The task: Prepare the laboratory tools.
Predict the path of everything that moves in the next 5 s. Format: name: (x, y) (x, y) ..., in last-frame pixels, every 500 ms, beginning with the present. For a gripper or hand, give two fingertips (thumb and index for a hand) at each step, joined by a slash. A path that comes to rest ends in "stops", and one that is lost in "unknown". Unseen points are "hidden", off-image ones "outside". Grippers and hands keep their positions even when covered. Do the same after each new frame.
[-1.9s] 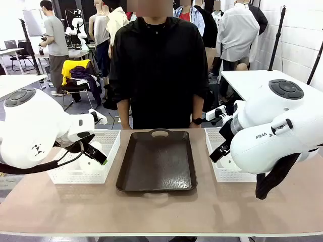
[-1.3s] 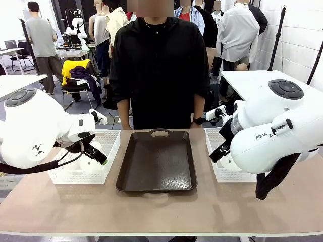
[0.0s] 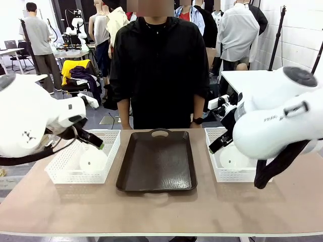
hand on the right: (190, 134)/(193, 142) (190, 134)/(193, 142) (189, 134)/(192, 142) (189, 134)/(192, 142) (189, 134)/(192, 141) (189, 133)/(192, 141) (193, 111)/(193, 115) (202, 105)/(208, 113) (206, 110)/(218, 123) stops
robot's left gripper: (102, 147)/(85, 139) (81, 125)/(66, 127) (55, 121)/(46, 131) (40, 111)/(37, 124) (37, 119)/(36, 133) (32, 121)/(31, 135) (33, 120)/(33, 134) stops
robot's right gripper: (229, 140)/(211, 151) (251, 124)/(235, 127) (275, 121)/(263, 115) (284, 127)/(279, 117) (289, 130)/(286, 118) (287, 129)/(283, 119) (287, 130)/(283, 119) (287, 130)/(282, 119) (287, 130)/(282, 119) (287, 130)/(282, 119) (288, 125)/(281, 116)

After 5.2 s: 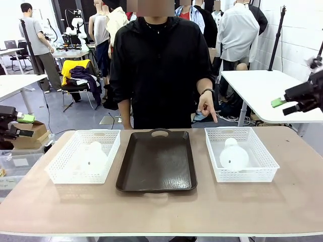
robot's right gripper: (284, 114)/(272, 106) (255, 107)/(234, 104) (250, 113)/(226, 113) (245, 126)/(222, 125) (241, 138)/(219, 136) (243, 140)/(222, 139) (245, 141)/(225, 141) (244, 141)/(224, 139) (244, 143)/(224, 141) (247, 146)/(226, 145) (245, 146)/(225, 145)

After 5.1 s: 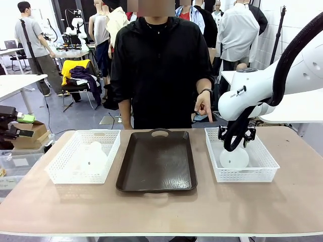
translucent plastic conical flask: (234, 155) (235, 155) (237, 155) (237, 155) (237, 155) (237, 155) (237, 155) (237, 155) (240, 152) (246, 144) (242, 133)
hand on the right: (200, 109)/(211, 122) (200, 109)/(211, 122) (200, 109)/(211, 122) (200, 109)/(211, 123) (200, 109)/(211, 122) (197, 108)/(209, 120) (188, 112)/(197, 124) (179, 117)/(185, 129) (174, 119)/(178, 131) stops
robot's right gripper: (244, 147)/(225, 146) (239, 146)/(227, 146) (240, 148)/(229, 148) (240, 148)/(229, 148) (240, 148)/(229, 148) (240, 148)/(229, 148) (240, 148)/(229, 148) (240, 148)/(229, 148) (240, 148)/(229, 148) (245, 140)/(233, 141) (247, 120)/(234, 122)

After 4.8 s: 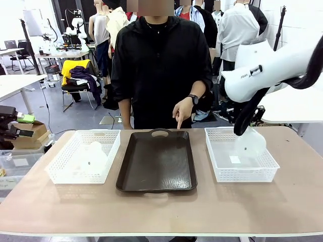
translucent plastic conical flask: (250, 139) (232, 124) (211, 120) (187, 133) (172, 143) (166, 149) (166, 151) stops
hand on the left: (133, 134)/(130, 141) (132, 134)/(129, 141) (132, 134)/(129, 141) (132, 134)/(129, 141) (132, 134)/(129, 141) (133, 133)/(129, 140) (136, 131)/(133, 139) (138, 131)/(135, 139) (139, 131)/(136, 138) (136, 131)/(133, 139) (133, 132)/(130, 140)
hand on the right: (174, 117)/(178, 129) (173, 117)/(178, 129) (172, 117)/(177, 129) (172, 116)/(176, 128) (171, 114)/(174, 126) (169, 106)/(171, 113) (169, 103)/(169, 109) (171, 103)/(170, 110) (171, 104)/(172, 110) (170, 105)/(171, 111) (169, 106)/(172, 113)
robot's right gripper: (250, 129)/(237, 129) (234, 109)/(222, 112) (200, 104)/(189, 109) (176, 121)/(166, 127) (165, 133)/(156, 139) (160, 141)/(150, 147) (159, 144)/(150, 150) stops

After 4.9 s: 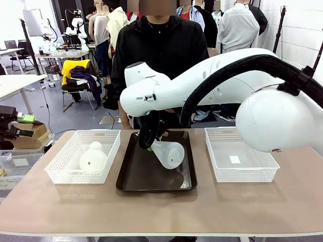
translucent plastic conical flask: (166, 152) (166, 152) (166, 152) (166, 152) (166, 152) (165, 148) (162, 137) (158, 130) (151, 128) (150, 128) (152, 129)
hand on the left: (133, 132)/(130, 140) (133, 133)/(130, 140) (135, 131)/(132, 139) (141, 133)/(138, 140) (140, 133)/(137, 140) (136, 133)/(133, 140) (133, 134)/(130, 141) stops
hand on the right: (169, 106)/(171, 112) (169, 108)/(174, 115) (187, 108)/(189, 115) (194, 111)/(196, 116) (194, 125)/(197, 131) (193, 134)/(196, 141) (191, 134)/(194, 142) stops
robot's right gripper: (159, 144)/(150, 149) (159, 144)/(150, 149) (159, 144)/(150, 149) (159, 144)/(150, 149) (159, 144)/(150, 149) (158, 143)/(149, 148) (151, 125)/(141, 130) (146, 114)/(137, 119) (135, 114)/(129, 118) (137, 109)/(132, 113) (143, 111)/(138, 116)

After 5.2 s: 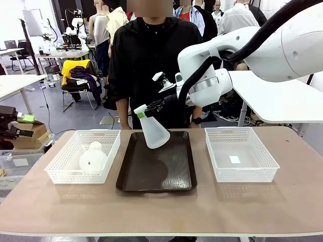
translucent plastic conical flask: (153, 129) (150, 128) (149, 125) (151, 129) (151, 129) (153, 133) (154, 136) (155, 138) (155, 141) (157, 142) (158, 143)
robot's right gripper: (142, 111)/(138, 115) (140, 110)/(136, 114) (141, 104)/(140, 109) (146, 107)/(147, 114) (148, 107)/(147, 113) (151, 112)/(150, 118) (151, 116)/(150, 122) (151, 118)/(150, 124) (152, 122)/(151, 127) (153, 122)/(152, 127) (157, 122)/(156, 130)

